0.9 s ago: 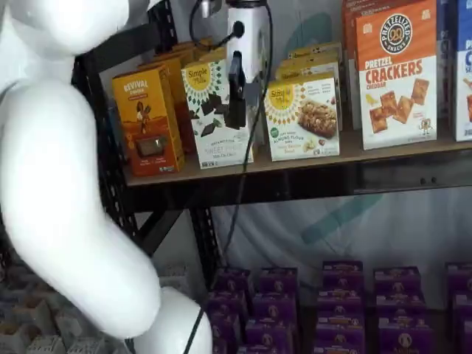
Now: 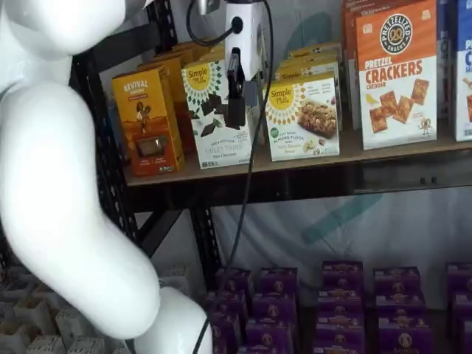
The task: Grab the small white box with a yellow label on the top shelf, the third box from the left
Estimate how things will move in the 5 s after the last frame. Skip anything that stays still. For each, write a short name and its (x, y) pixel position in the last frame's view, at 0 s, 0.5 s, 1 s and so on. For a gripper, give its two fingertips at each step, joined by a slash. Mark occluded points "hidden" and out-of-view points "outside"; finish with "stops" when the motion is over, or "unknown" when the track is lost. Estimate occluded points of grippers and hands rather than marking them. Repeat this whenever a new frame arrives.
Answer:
gripper: (237, 123)/(248, 105) (234, 118)/(246, 98) (237, 113)/(248, 92) (240, 104)/(252, 81) (245, 94)/(257, 64) (253, 95)/(263, 65) (266, 98)/(274, 73) (271, 101)/(279, 81) (275, 101)/(282, 84) (278, 108)/(284, 92) (277, 109)/(282, 97)

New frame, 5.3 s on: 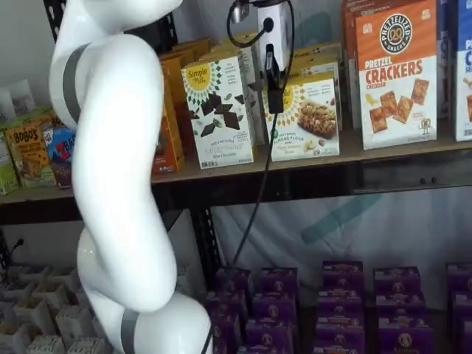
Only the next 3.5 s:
white and yellow almond flour bar box: (302, 118) (302, 118) (301, 118) (300, 118) (298, 118) (293, 124) (288, 136) (280, 153)
gripper: (276, 109)/(281, 98) (275, 109)/(278, 101) (275, 108)/(278, 101) (274, 107)/(277, 101) (274, 106)/(276, 100) (265, 108)/(268, 104) (258, 120)/(262, 115) (249, 136)/(253, 130)

